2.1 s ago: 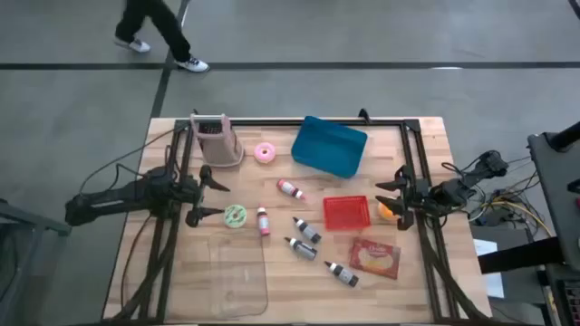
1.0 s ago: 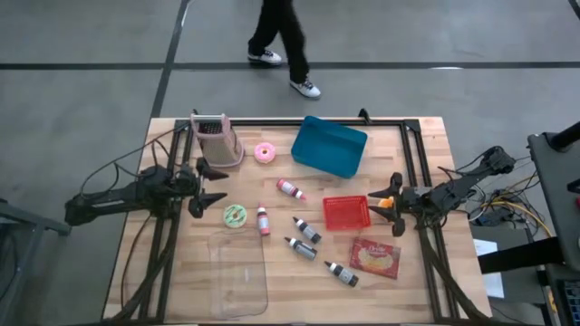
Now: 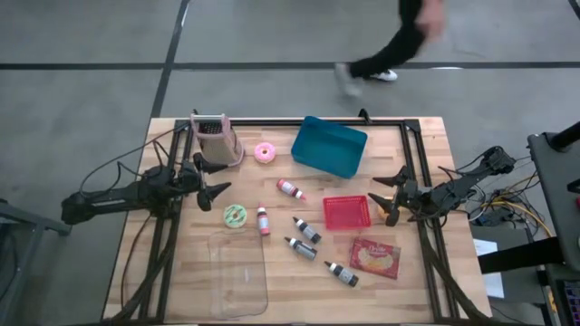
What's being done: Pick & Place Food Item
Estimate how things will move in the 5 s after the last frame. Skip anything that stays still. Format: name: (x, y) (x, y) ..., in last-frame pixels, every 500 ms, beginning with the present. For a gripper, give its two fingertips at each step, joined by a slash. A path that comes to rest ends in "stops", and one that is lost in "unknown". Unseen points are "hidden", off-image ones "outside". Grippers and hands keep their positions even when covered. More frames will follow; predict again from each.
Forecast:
robot's right gripper: (368, 193)/(372, 179) (367, 194)/(372, 178) (367, 195)/(372, 179) (363, 207)/(365, 191) (352, 224)/(353, 207) (368, 256)/(367, 240) (383, 252)/(384, 236) (390, 232)/(392, 217) (387, 224)/(389, 209) (387, 225)/(389, 211) (385, 221)/(386, 217)

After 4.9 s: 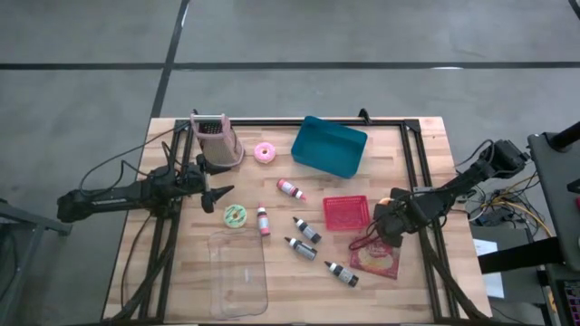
orange donut: (389, 207) (389, 209) hidden (387, 199) (372, 189) (359, 189) (349, 197) (344, 201) stops
robot's left gripper: (231, 169)/(234, 187) (231, 169)/(234, 187) (231, 169)/(234, 187) (231, 169)/(234, 187) (231, 169)/(234, 187) (231, 169)/(235, 187) (231, 169)/(235, 187) (236, 177)/(235, 197) (258, 180)/(259, 199) stops
robot's right gripper: (385, 222)/(386, 215) (388, 223)/(388, 223) (384, 222)/(385, 222) (385, 206)/(385, 206) (370, 192)/(370, 192) (345, 200)/(345, 200) (340, 209)/(340, 208) (342, 209)/(342, 209) (343, 212)/(343, 211) stops

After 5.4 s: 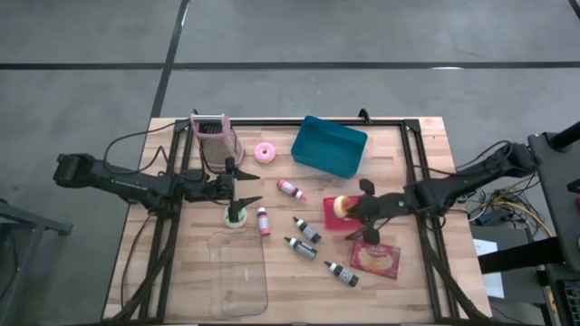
robot's left gripper: (260, 178)/(262, 197) (260, 178)/(262, 197) (260, 178)/(262, 197) (260, 178)/(262, 197) (260, 178)/(262, 197) (260, 179)/(262, 197) (260, 179)/(262, 197) (260, 179)/(262, 197) (259, 178)/(261, 197) (251, 176)/(255, 193) (238, 183)/(243, 199)
robot's right gripper: (342, 215)/(342, 215) (345, 220)/(345, 220) (341, 220)/(341, 220) (342, 217)/(342, 217) (342, 217)/(342, 217) (342, 217)/(342, 217) (343, 219)/(342, 215) (343, 220)/(341, 210) (326, 207)/(325, 196) (310, 209)/(309, 196) (323, 232)/(320, 218)

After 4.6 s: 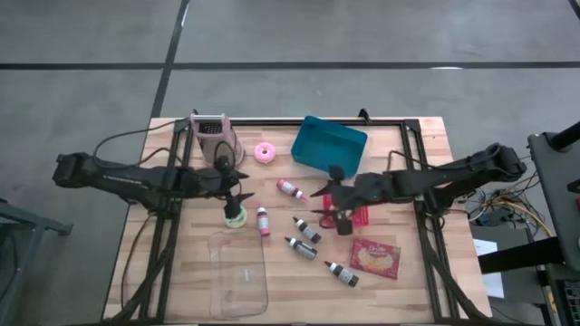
green frosted donut: (235, 216) (235, 216) (235, 216) (235, 216) (235, 216) (235, 214) (239, 202) (245, 183) (260, 170) (274, 165) (282, 169)
robot's left gripper: (248, 176)/(253, 193) (237, 188)/(242, 204) (230, 197)/(234, 212) (232, 197)/(236, 212) (235, 199)/(237, 214) (237, 205)/(237, 208) (235, 196)/(235, 196) (242, 178)/(242, 178) (267, 161)/(267, 162) (269, 160)/(269, 160) (279, 164)/(279, 164)
robot's right gripper: (312, 213)/(310, 200) (325, 234)/(322, 220) (331, 238)/(328, 224) (331, 238)/(329, 224) (331, 238)/(329, 224) (331, 238)/(329, 224) (331, 238)/(329, 224) (329, 233)/(327, 219) (319, 219)/(319, 205) (307, 199)/(309, 184) (301, 200)/(303, 185)

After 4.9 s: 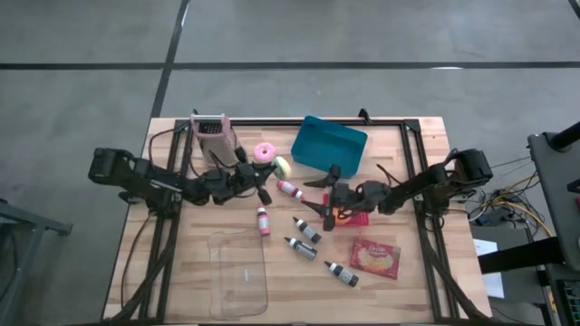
green frosted donut: (282, 168) (283, 171) (291, 176) (298, 179) (300, 181) (301, 181) (301, 182) (301, 183) (300, 185) (303, 185) (322, 192)
robot's left gripper: (278, 163)/(278, 163) (279, 165)/(280, 165) (286, 171)/(286, 171) (298, 174)/(298, 174) (298, 176)/(298, 176) (298, 177)/(298, 177) (298, 177)/(298, 177) (299, 178)/(299, 179) (292, 178)/(294, 184) (270, 175)/(271, 182) (266, 178)/(267, 184)
robot's right gripper: (301, 200)/(303, 185) (301, 200)/(303, 185) (301, 197)/(303, 182) (301, 197)/(302, 182) (300, 195)/(303, 180) (301, 192)/(303, 180) (301, 189)/(301, 188) (301, 191)/(301, 191) (301, 190)/(301, 190) (303, 192)/(303, 192) (328, 197)/(328, 197)

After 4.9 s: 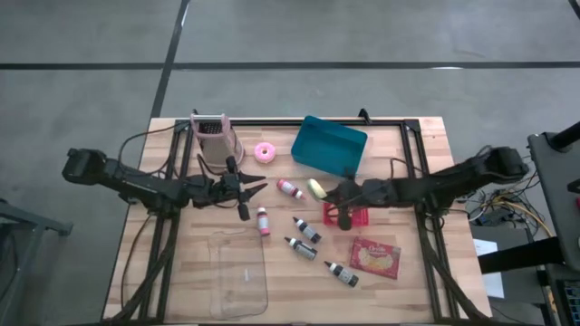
green frosted donut: (317, 190) (343, 200) (349, 206) (346, 210) (342, 212) (341, 213) hidden hidden hidden (341, 213) (341, 213)
robot's right gripper: (320, 197)/(320, 197) (347, 207)/(347, 207) (352, 213)/(352, 213) (347, 214)/(348, 211) (347, 218)/(348, 208) (341, 217)/(343, 205) (326, 236)/(325, 224) (321, 253)/(320, 239) (356, 264)/(357, 250) (372, 258)/(374, 244) (380, 253)/(382, 241)

